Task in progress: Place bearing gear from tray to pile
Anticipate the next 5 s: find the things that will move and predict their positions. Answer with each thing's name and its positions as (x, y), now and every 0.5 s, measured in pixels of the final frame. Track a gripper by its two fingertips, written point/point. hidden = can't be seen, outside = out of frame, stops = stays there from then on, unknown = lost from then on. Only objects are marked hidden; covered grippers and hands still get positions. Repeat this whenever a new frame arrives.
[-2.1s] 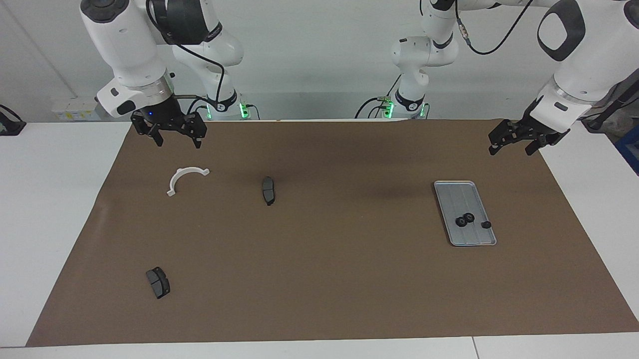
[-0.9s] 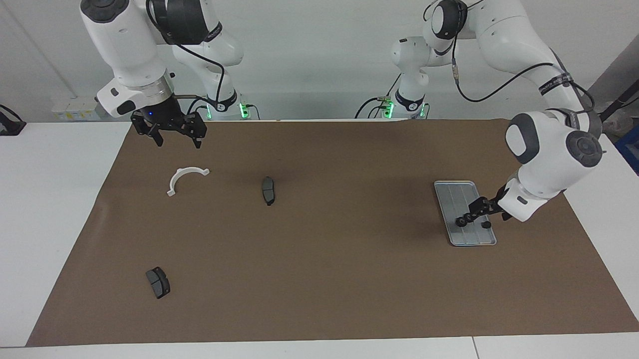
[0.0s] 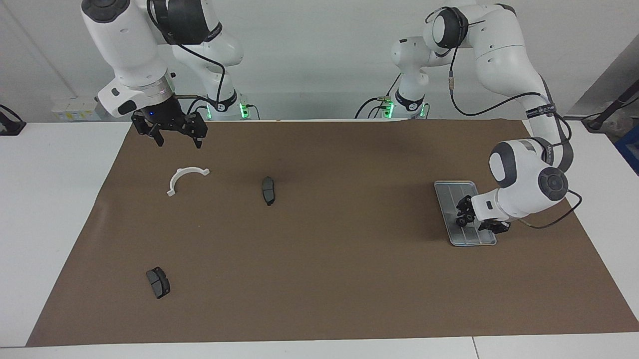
black bearing gear: (460, 221) (460, 221) (460, 221) (460, 221) (460, 221) (460, 221) (399, 219) (349, 220) (337, 224) stops
robot's left gripper: (460, 215)/(480, 228) (453, 214)/(470, 226) (454, 215)/(468, 224) (457, 216)/(466, 223) (457, 216)/(466, 222) (451, 221)/(461, 225) (383, 213)/(394, 214) (331, 221)/(344, 219) (346, 229)/(373, 224) (427, 230)/(454, 230) (460, 219)/(485, 228)
robot's right gripper: (163, 143)/(198, 145) (163, 143)/(198, 145) (162, 143)/(197, 145) (162, 143)/(197, 145) (162, 143)/(197, 145) (161, 144)/(196, 146) (157, 144)/(191, 146) (158, 145)/(193, 147) (171, 155)/(206, 155) (211, 170)/(244, 170) (263, 192)/(293, 195)

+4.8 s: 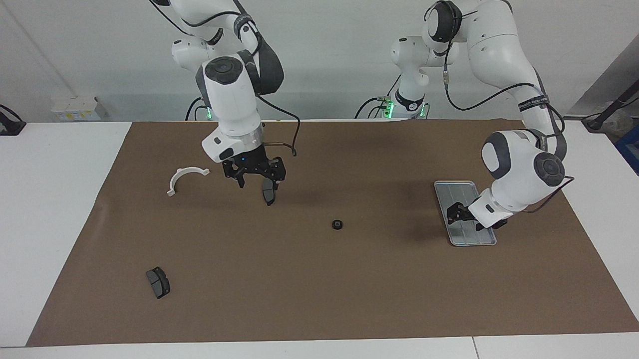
black bearing gear: (337, 224) (337, 224) (337, 224) (337, 224) (337, 224) (337, 224) (338, 224) (324, 227) (288, 225) (233, 218) (186, 217)
black bearing gear: (467, 215) (467, 215) (467, 215) (467, 215) (467, 215) (469, 215) (439, 218) (412, 221) (386, 224) (354, 225) (339, 225)
robot's left gripper: (451, 222)/(477, 228) (463, 218)/(485, 229) (462, 215)/(479, 227) (462, 211)/(477, 221) (464, 212)/(473, 218) (468, 214)/(476, 220) (447, 221)/(458, 223) (404, 220)/(415, 220) (376, 227)/(386, 225) (330, 216)/(343, 214) (345, 224)/(371, 217)
robot's right gripper: (244, 186)/(275, 188) (284, 199)/(314, 203) (316, 218)/(344, 223) (321, 223)/(348, 228) (326, 226)/(349, 229) (331, 225)/(349, 228) (330, 225)/(347, 228) (327, 228)/(337, 230) (270, 225)/(280, 226) (221, 217)/(231, 217) (177, 219)/(187, 217)

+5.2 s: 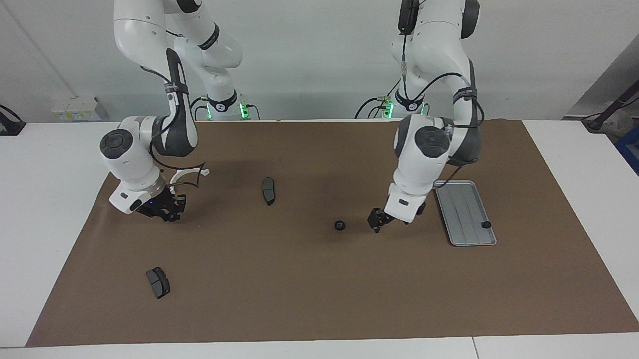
black bearing gear: (339, 225) (339, 225) (339, 225) (339, 225) (339, 225) (339, 225) (339, 225) (339, 225) (335, 228) (301, 223) (243, 206)
robot's left gripper: (376, 230)/(402, 222) (437, 225)/(467, 225) (479, 216)/(509, 226) (493, 211)/(521, 228) (494, 214)/(523, 231) (498, 216)/(528, 233) (496, 216)/(526, 235) (498, 220)/(521, 244) (490, 216)/(506, 241) (485, 212)/(499, 238) (483, 211)/(496, 235)
robot's right gripper: (167, 219)/(178, 218) (162, 220)/(185, 216) (216, 214)/(245, 213) (273, 208)/(301, 210) (308, 218)/(336, 220) (315, 226)/(342, 228) (326, 226)/(346, 226) (331, 226)/(348, 226) (329, 231)/(339, 231) (279, 227)/(290, 228) (238, 207)/(248, 208)

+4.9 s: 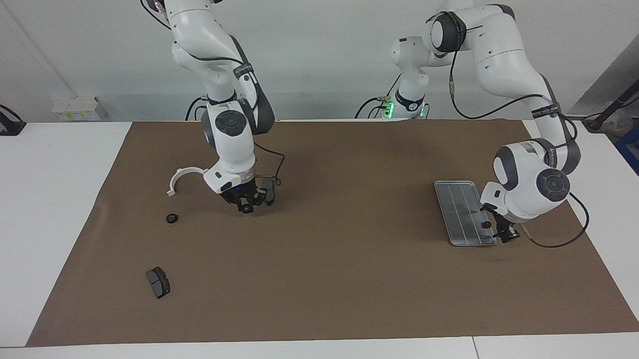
black bearing gear: (246, 208) (231, 199) (220, 197) (214, 195) stops
small black bearing gear: (486, 224) (487, 225) (489, 226) (487, 228) (479, 231) (439, 227) (363, 214) (319, 213) (310, 213) stops
robot's left gripper: (483, 211)/(496, 236) (484, 217)/(491, 231) (488, 221)/(491, 229) (491, 224)/(495, 230) (481, 230)/(487, 235) (414, 221)/(422, 224) (339, 209)/(347, 210) (317, 211)/(335, 212) (358, 204)/(391, 204) (438, 160)/(476, 164) (478, 141)/(515, 145)
robot's right gripper: (243, 210)/(253, 211) (220, 200)/(230, 199) (203, 197)/(222, 195) (190, 199)/(219, 198) (169, 179)/(202, 181) (155, 154)/(190, 157) (156, 154)/(191, 156) (157, 154)/(192, 156) (169, 154)/(204, 155) (221, 190)/(253, 192) (270, 208)/(299, 212)

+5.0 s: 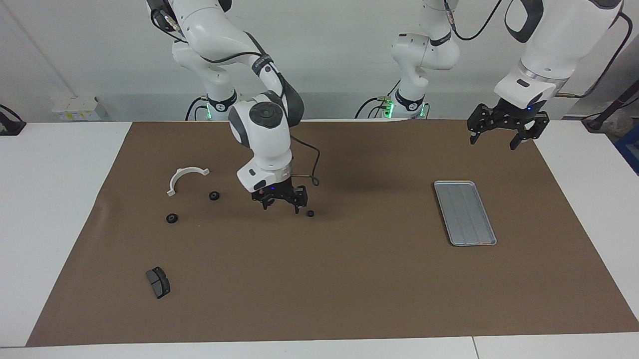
small black bearing gear: (310, 213) (310, 213) (310, 213) (310, 214) (310, 214) (260, 216) (231, 222) (201, 245) stops
robot's left gripper: (477, 141)/(514, 145) (522, 135)/(556, 139) (522, 133)/(556, 139) (505, 136)/(539, 142) (494, 141)/(532, 143) (494, 148)/(532, 149) (494, 154)/(528, 155) (489, 150)/(522, 152) stops
robot's right gripper: (269, 208)/(298, 212) (297, 218)/(324, 223) (301, 215)/(326, 219) (303, 216)/(319, 218) (305, 217)/(312, 218) (259, 218)/(266, 218) (205, 233)/(212, 233) (189, 247)/(202, 248) (165, 221)/(196, 224) (140, 176)/(173, 179) (122, 152)/(156, 157)

